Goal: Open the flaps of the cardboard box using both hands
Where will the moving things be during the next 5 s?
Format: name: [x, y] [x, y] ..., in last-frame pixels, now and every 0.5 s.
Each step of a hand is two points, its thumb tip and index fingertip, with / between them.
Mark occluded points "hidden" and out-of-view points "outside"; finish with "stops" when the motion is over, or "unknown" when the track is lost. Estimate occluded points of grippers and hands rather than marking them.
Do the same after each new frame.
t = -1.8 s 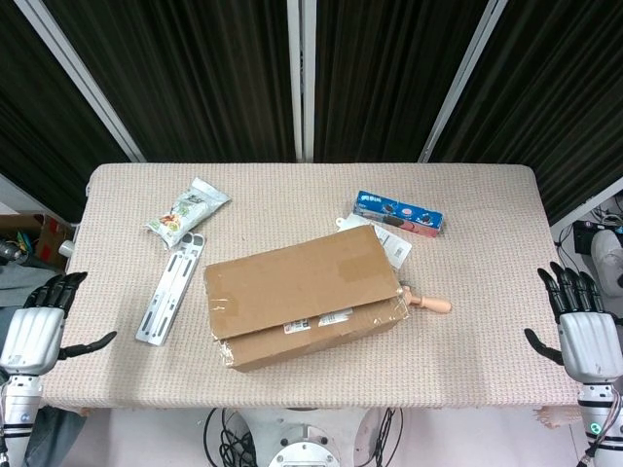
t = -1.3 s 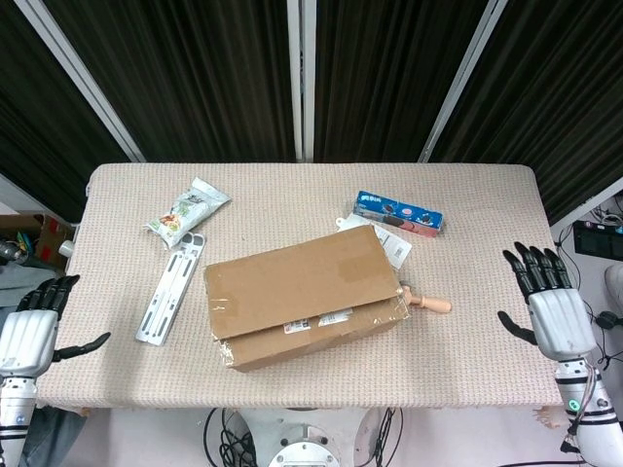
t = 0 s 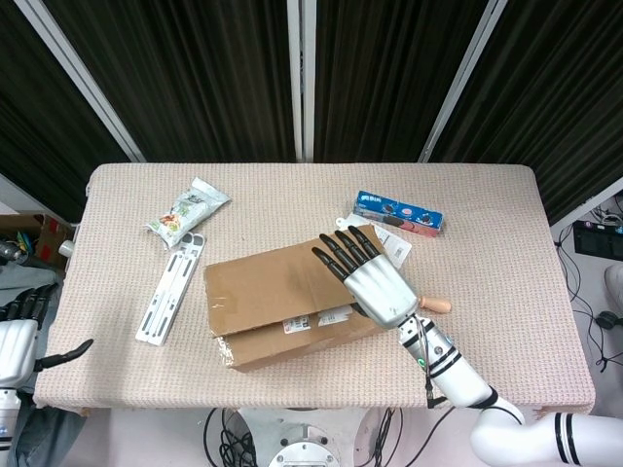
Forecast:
left robot hand: [92, 341]/[56, 284] [81, 339]/[45, 283] [67, 337]/[28, 282] [72, 336]/[33, 281] [77, 337]/[40, 282] [71, 338]/[33, 284] [71, 336]/[33, 282] [82, 334]/[46, 277] [94, 333]/[60, 274] [96, 335]/[62, 275] [89, 336]/[55, 277]
right robot hand: [350, 305]/[312, 249] [324, 253]/[286, 199] [292, 214]/[249, 161] [275, 224]/[236, 184] [280, 253]/[251, 235] [285, 273]/[258, 260] [290, 270]/[254, 248] [316, 286]/[270, 258] [356, 327]/[302, 297] [367, 334]/[316, 310] [339, 319]/[303, 305]

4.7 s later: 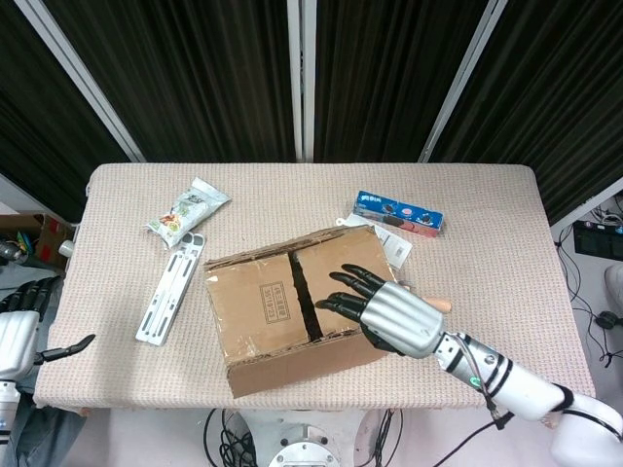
left robot hand: [94, 336]/[60, 277] [86, 336]/[52, 277] [84, 336]/[50, 279] [85, 337]/[51, 280] [87, 337]/[53, 280] [93, 336]/[61, 278] [105, 335]/[76, 277] [122, 334]/[96, 275] [138, 334]/[114, 274] [145, 330]/[123, 270] [173, 315]/[160, 250]
right robot hand: [361, 324]/[315, 305] [324, 315]/[294, 306] [323, 317]/[297, 308] [323, 315]/[303, 303] [328, 308]/[312, 291] [348, 295]/[330, 274] [381, 278]/[365, 267] [425, 268]/[408, 271] [468, 259]/[444, 257] [489, 255]/[449, 229] [530, 258]/[506, 213]

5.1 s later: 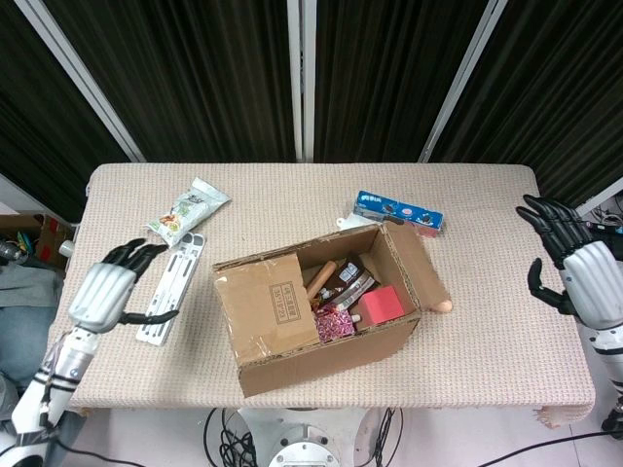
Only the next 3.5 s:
left robot hand: [178, 312]/[167, 246] [302, 319]/[312, 282] [317, 340]/[320, 308] [307, 341]/[304, 310] [288, 322]/[276, 287] [228, 302]/[209, 275] [164, 303]/[144, 264] [131, 308]/[123, 236]
right robot hand: [538, 259]/[517, 209] [586, 270]/[573, 213] [584, 265]/[575, 209] [581, 265]/[572, 209] [571, 265]/[561, 209] [549, 264]/[533, 209] [533, 275]/[518, 224] [537, 294]/[526, 245]

